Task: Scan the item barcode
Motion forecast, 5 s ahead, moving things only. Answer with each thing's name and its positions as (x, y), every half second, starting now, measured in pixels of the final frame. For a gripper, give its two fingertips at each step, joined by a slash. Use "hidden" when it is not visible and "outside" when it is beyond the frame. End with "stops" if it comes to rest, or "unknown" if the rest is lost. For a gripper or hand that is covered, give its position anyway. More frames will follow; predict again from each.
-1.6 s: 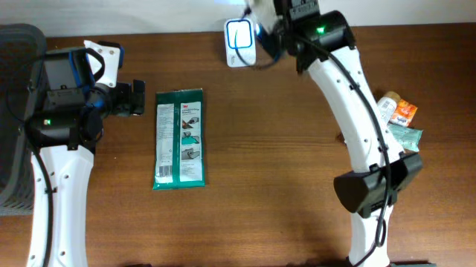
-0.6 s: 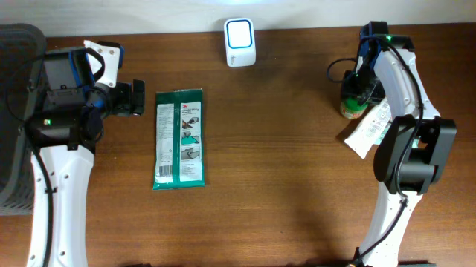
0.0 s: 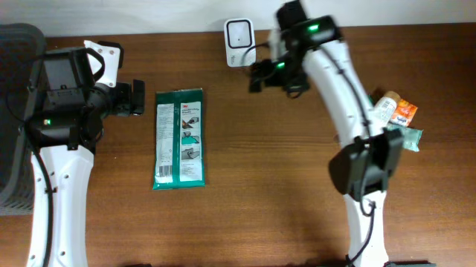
green 3M packet: (179, 139) (178, 139) (177, 139) (183, 138) (188, 138) (191, 138) (192, 137) (191, 136) (211, 120) (308, 46) (331, 28)
robot's left gripper: (98, 81)/(142, 86) (126, 88)/(143, 90) (160, 133)/(160, 133) (167, 142)/(167, 142) (177, 146)/(177, 146) (178, 146)/(179, 145) (177, 144)/(177, 144) (179, 143)/(179, 143) (169, 137)/(181, 131) (119, 108)/(145, 99) (107, 104)/(140, 97)
robot's right gripper: (249, 90)/(281, 90) (192, 139)/(211, 138) (188, 139)/(199, 140) (186, 137)/(196, 138) (205, 139)/(214, 142) (195, 141)/(197, 141) (204, 133)/(212, 133) (186, 145)/(196, 145) (197, 134)/(197, 134) (310, 24)/(311, 24) outside

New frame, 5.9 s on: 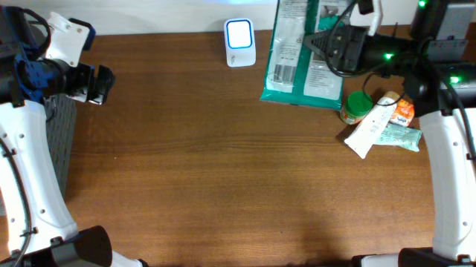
green 3M packet: (308, 45) (275, 40) (242, 35) (210, 30) (321, 74) (334, 139) (320, 143) stops
robot's left gripper: (71, 65)/(114, 77) (56, 67)/(100, 83) stops
robot's right gripper: (306, 42)/(306, 41) (234, 11)/(235, 11) (224, 25)/(224, 25) (225, 26)/(225, 26) (310, 74)/(310, 74) (329, 148)/(342, 148) (355, 97)/(401, 100) (400, 133)/(459, 135) (353, 151)/(397, 148) (334, 160)/(372, 156) (333, 161)/(371, 159)

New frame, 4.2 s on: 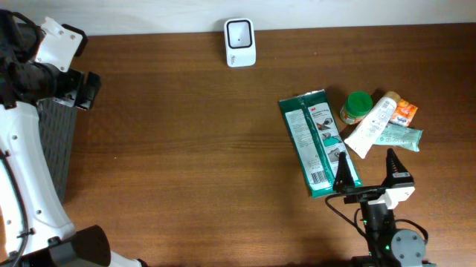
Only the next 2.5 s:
robot's left gripper: (56, 68)/(100, 84) (56, 68)/(100, 84) (56, 68)/(100, 84) (78, 113)/(128, 131) (102, 162)/(147, 164) (109, 167)/(151, 171)
robot's right gripper: (343, 153)/(385, 149) (333, 161)/(370, 159) stops

